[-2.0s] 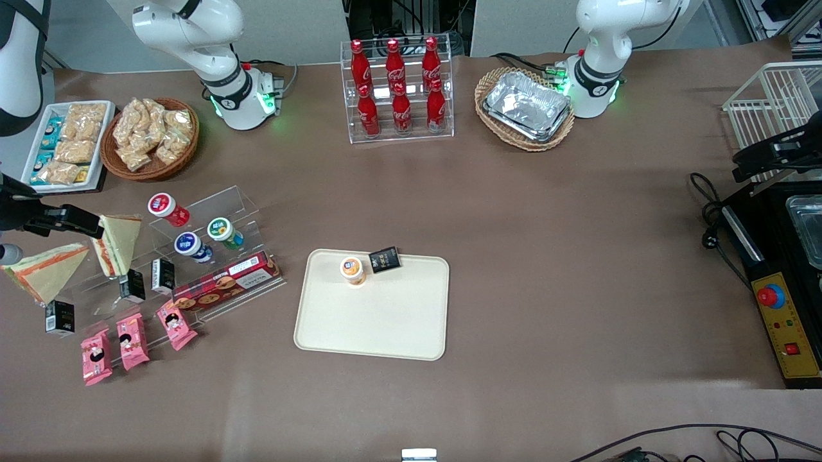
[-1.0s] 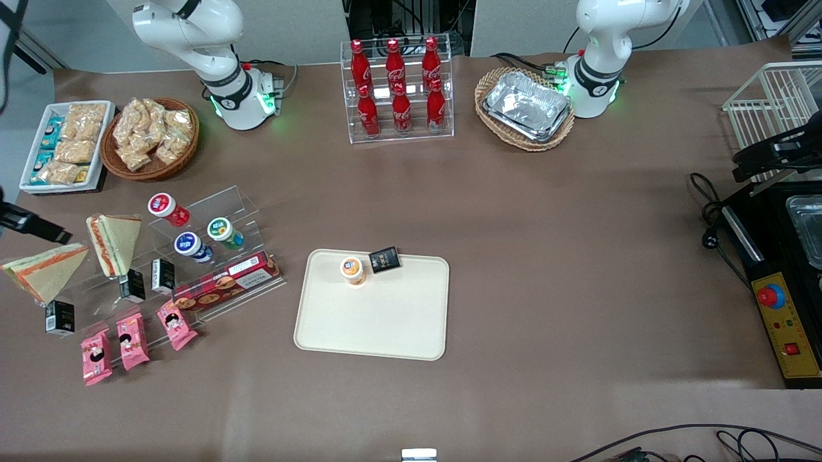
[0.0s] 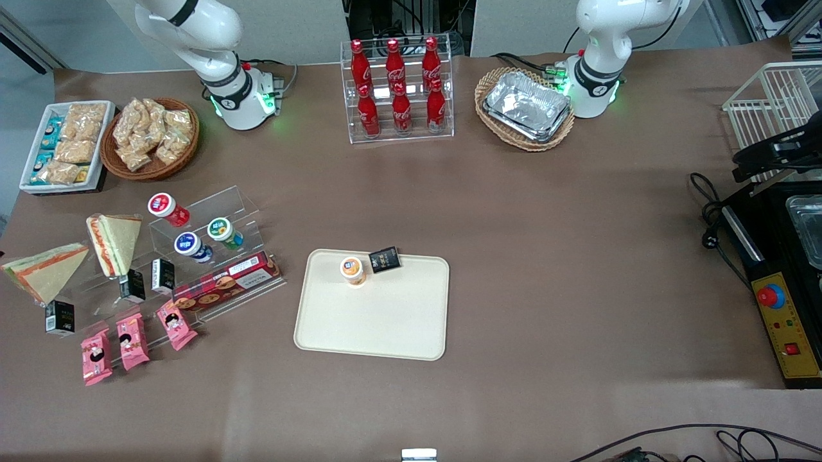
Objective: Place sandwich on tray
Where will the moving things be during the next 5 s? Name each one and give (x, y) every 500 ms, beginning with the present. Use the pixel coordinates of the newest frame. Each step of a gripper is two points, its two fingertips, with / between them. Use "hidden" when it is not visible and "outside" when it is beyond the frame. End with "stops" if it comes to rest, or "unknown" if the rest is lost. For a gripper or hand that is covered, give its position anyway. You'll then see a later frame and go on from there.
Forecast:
wrapped triangular sandwich: (46, 271) (46, 271) (47, 271) (48, 272) (48, 272) (34, 267) (35, 260) (83, 254) (170, 249) (247, 252) (309, 265)
black two-finger gripper: outside (25, 271)/(32, 265) (40, 279)/(49, 271) (43, 280)/(53, 272) (43, 280)/(54, 273) (25, 275)/(35, 267) (24, 269)/(35, 262) (69, 266)/(80, 257) (149, 264)/(159, 253) (225, 269)/(233, 256) (289, 281)/(294, 265)

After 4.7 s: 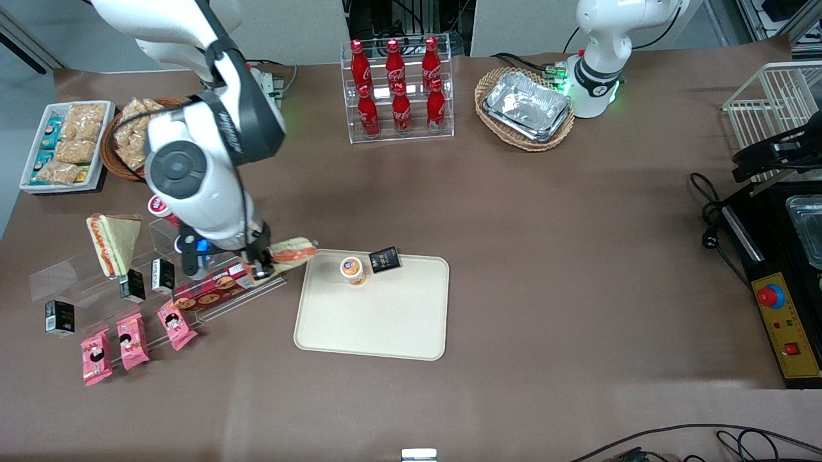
wrapped triangular sandwich: (281, 258) (334, 272) (347, 295) (360, 318) (363, 328) (362, 333) stops
black two-finger gripper: (261, 275)/(267, 261) (314, 288)/(318, 271) (329, 308)/(332, 292) (343, 329)/(347, 314) (344, 337)/(348, 322) (341, 341)/(345, 326) (337, 344)/(342, 329) (308, 333)/(315, 321) (255, 321)/(265, 312) (186, 297)/(192, 286) (145, 274)/(148, 263)

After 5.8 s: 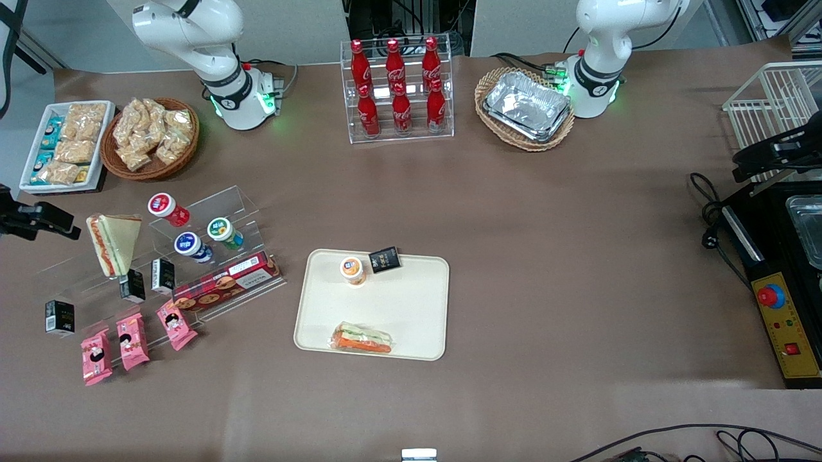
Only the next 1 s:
black two-finger gripper: (77, 236)/(74, 225) (70, 230)/(65, 215) (71, 215)/(64, 197)

